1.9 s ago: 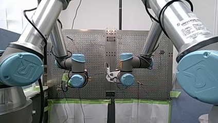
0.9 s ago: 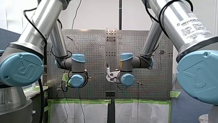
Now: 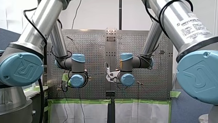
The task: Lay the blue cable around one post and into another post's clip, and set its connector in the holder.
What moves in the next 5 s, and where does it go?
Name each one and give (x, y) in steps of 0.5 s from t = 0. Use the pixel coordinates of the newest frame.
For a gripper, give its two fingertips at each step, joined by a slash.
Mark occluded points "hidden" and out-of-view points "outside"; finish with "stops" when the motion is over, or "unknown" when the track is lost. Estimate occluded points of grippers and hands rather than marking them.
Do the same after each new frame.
blue cable: (80, 97) (80, 97) (80, 97) (80, 97) (80, 97) (77, 97) (75, 97) (75, 94) (77, 88) (76, 82) (75, 79)
left gripper: (86, 73)/(86, 76) (86, 73)/(86, 76) (86, 73)/(86, 76) (86, 73)/(86, 76) (86, 74)/(86, 77) (83, 78)/(83, 81) (80, 80)/(80, 83) (80, 78)/(80, 81) (83, 69)/(83, 71) (83, 58)/(83, 61) (80, 51)/(80, 54)
right gripper: (120, 74)/(120, 76) (120, 74)/(120, 76) (120, 74)/(120, 76) (120, 74)/(120, 76) (120, 75)/(120, 77) (118, 79)/(118, 81) (116, 80)/(116, 82) (115, 75)/(115, 77) (113, 61)/(113, 63) (114, 49)/(114, 51) (114, 46)/(114, 48)

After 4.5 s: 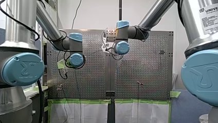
blue cable: (76, 82) (75, 79) (74, 77) (73, 74) (72, 72) (68, 71) (69, 70) (68, 70) (65, 70) stops
left gripper: (83, 58)/(83, 61) (80, 51)/(80, 54) (78, 44)/(78, 47) (75, 38)/(75, 40) (72, 34)/(72, 36) (68, 29)/(68, 32) (67, 27)/(67, 29) (67, 27)/(67, 29) (62, 26)/(62, 28) (62, 29)/(62, 31) (62, 33)/(62, 36)
right gripper: (114, 49)/(114, 51) (114, 46)/(114, 48) (113, 43)/(113, 45) (112, 40)/(112, 42) (108, 36)/(108, 38) (103, 30)/(103, 32) (99, 27)/(99, 29) (95, 27)/(95, 29) (90, 26)/(90, 28) (89, 28)/(89, 30) (90, 29)/(90, 31)

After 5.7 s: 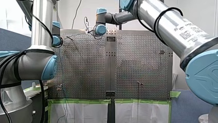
blue cable: (64, 69) (66, 70) (67, 69) (68, 69) (69, 69) (74, 69) (80, 69) (87, 70) (92, 73) (94, 74) (95, 74)
right gripper: (92, 30)/(92, 32) (95, 38)/(95, 40) (101, 44)/(101, 46) (107, 51)/(107, 53) (111, 58)/(111, 60) (116, 68)/(116, 70) (123, 80)/(123, 82) (133, 88)/(133, 90) (141, 92)/(141, 94) (145, 90)/(145, 92) (147, 87)/(147, 89)

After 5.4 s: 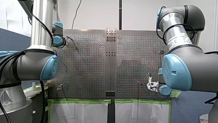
left gripper: (65, 40)/(65, 42) (65, 40)/(65, 42) (65, 40)/(65, 43) (66, 41)/(66, 43) (66, 43)/(66, 45) (66, 44)/(66, 46) (65, 41)/(65, 43) (64, 39)/(64, 40) (64, 37)/(63, 38) (66, 35)/(65, 36) (66, 35)/(64, 36)

